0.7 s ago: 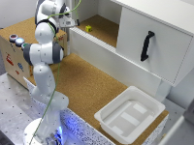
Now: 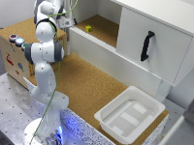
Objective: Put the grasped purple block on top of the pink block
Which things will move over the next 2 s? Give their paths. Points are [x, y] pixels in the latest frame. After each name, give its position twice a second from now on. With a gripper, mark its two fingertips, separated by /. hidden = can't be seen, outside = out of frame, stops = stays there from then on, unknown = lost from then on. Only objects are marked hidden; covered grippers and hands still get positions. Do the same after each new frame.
gripper: [55, 26]/[51, 27] [54, 27]/[50, 28] [54, 28]/[51, 29] [56, 25]/[47, 27] [55, 19]/[46, 23]

